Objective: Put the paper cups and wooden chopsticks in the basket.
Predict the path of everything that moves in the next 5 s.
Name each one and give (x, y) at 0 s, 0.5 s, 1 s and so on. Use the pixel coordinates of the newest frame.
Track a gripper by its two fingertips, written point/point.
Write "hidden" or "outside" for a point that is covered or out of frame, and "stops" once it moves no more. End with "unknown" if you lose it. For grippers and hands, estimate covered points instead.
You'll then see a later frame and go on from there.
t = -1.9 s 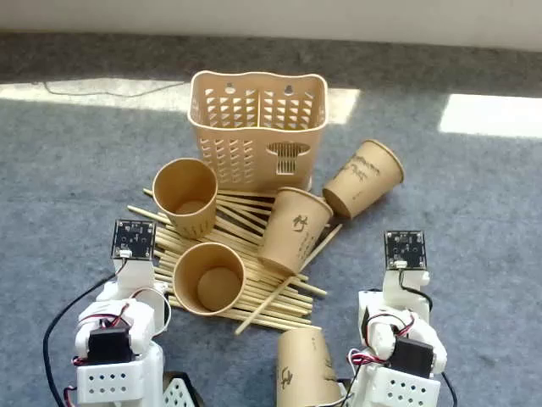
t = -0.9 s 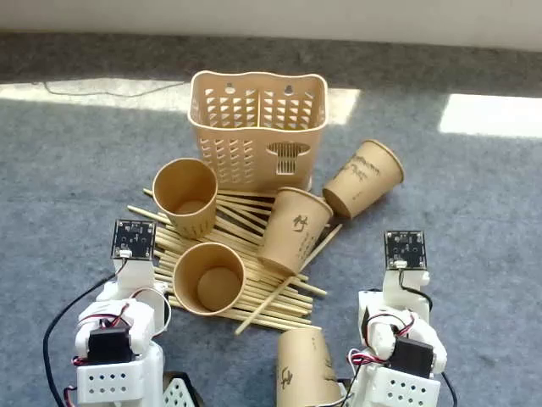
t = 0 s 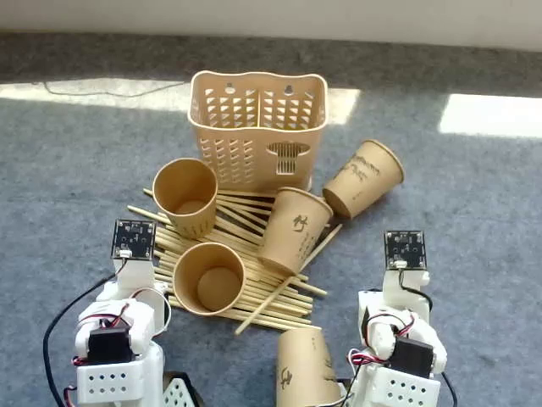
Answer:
brown paper cup: (187, 198) (187, 198) (187, 198) (187, 198) (187, 198) (185, 199) (178, 201) (161, 175) (200, 123) (257, 88) (287, 90)
left gripper: (135, 280)/(144, 280) (135, 280)/(144, 280) (123, 265)/(132, 265) (107, 221)/(132, 216) (122, 201)/(158, 198) (142, 198)/(166, 196) (153, 195)/(163, 194) (126, 172)/(134, 172) (155, 120)/(163, 122) (211, 80)/(219, 82) (246, 84)/(254, 87)

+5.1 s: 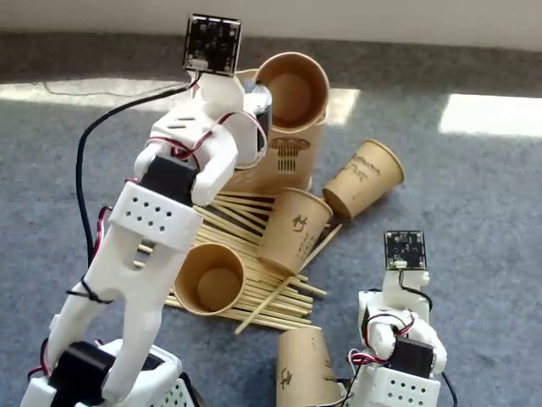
brown paper cup: (291, 92) (300, 102) (293, 111) (290, 114) stops
brown paper cup: (209, 279) (209, 279) (209, 279) (209, 279) (209, 279) (209, 279) (210, 275) (212, 266) (244, 224) (284, 175) (304, 133)
left gripper: (252, 87)/(260, 90) (254, 86)/(292, 89) (247, 70)/(284, 75) (230, 85)/(268, 89) (208, 140)/(244, 150) (187, 211)/(217, 228) (178, 242)/(200, 256) (185, 247)/(194, 253) (211, 207)/(219, 213) (243, 157)/(250, 162) (260, 117)/(267, 122)

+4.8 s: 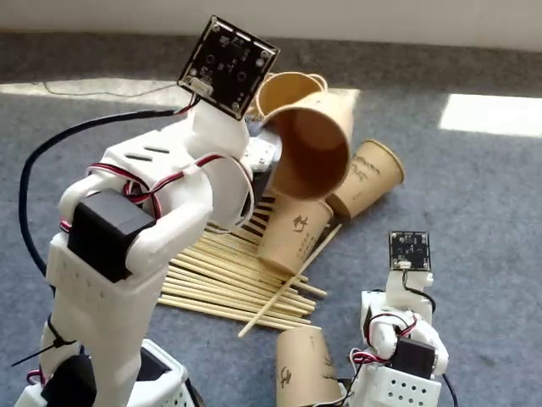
brown paper cup: (308, 146) (298, 115) (295, 101) (305, 92) (299, 98) (291, 107) stops
left gripper: (262, 127)/(269, 132) (257, 103)/(264, 106) (257, 93)/(264, 96) (255, 86)/(286, 91) (249, 65)/(285, 70) (238, 54)/(271, 58) (202, 89)/(230, 93) (166, 124)/(190, 128) (145, 190)/(159, 192) (139, 246)/(150, 248) (139, 276)/(148, 276)
right gripper: (389, 293)/(397, 293) (389, 293)/(397, 293) (389, 293)/(397, 293) (389, 293)/(397, 293) (389, 293)/(397, 293) (389, 293)/(397, 293) (389, 293)/(397, 293) (389, 293)/(397, 293) (389, 293)/(397, 293) (393, 294)/(401, 294) (413, 298)/(422, 299)

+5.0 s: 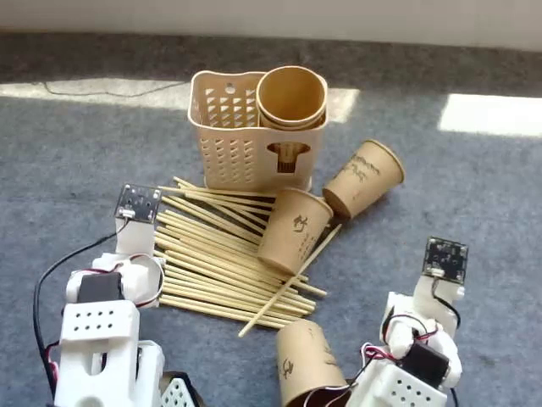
brown paper cup: (364, 179) (364, 179) (364, 179) (364, 179) (364, 179) (364, 179) (362, 180) (374, 184) (378, 157) (380, 122) (383, 86)
brown paper cup: (311, 369) (300, 374) (280, 378) (233, 376) stops
right gripper: (413, 298)/(422, 299) (439, 265)/(448, 267) (451, 230)/(462, 233) (412, 191)/(431, 192) (387, 155)/(413, 154) (370, 148)/(396, 148) (379, 154)/(388, 155) (384, 151)/(393, 153) (387, 122)/(395, 123) (388, 86)/(397, 86) (390, 49)/(398, 49)

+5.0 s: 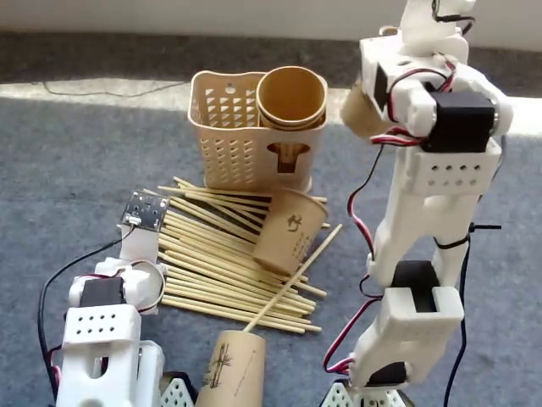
brown paper cup: (383, 86) (336, 55) (317, 62) (306, 79) (294, 96) stops
right gripper: (390, 49)/(398, 49) (339, 19)/(347, 18) (316, 33)/(328, 29) (300, 57)/(318, 50) (284, 82)/(307, 70) (284, 103)/(309, 89) (293, 142)/(319, 125) (295, 188)/(322, 176) (289, 208)/(314, 198) (298, 222)/(314, 217) (304, 219)/(325, 214)

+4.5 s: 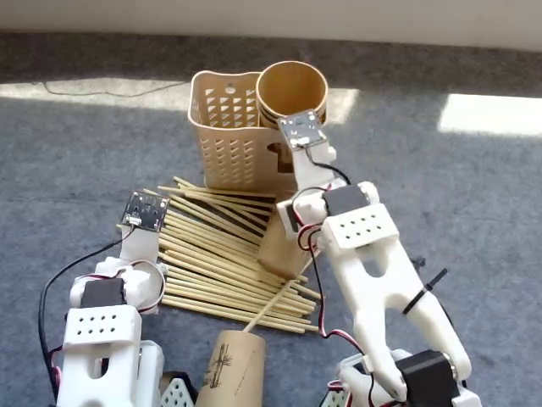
brown paper cup: (291, 235) (293, 230) (295, 225) (297, 220) (297, 220) (294, 225) (294, 232) (307, 236) hidden hidden (402, 254)
right gripper: (298, 222)/(314, 217) (304, 219)/(325, 214) (309, 216)/(335, 210) (315, 214)/(346, 207) (307, 219)/(340, 216) (311, 222)/(335, 219) (323, 224)/(333, 222) (332, 224)/(341, 222) (349, 228)/(358, 225) (383, 235)/(391, 234) (419, 242)/(428, 244)

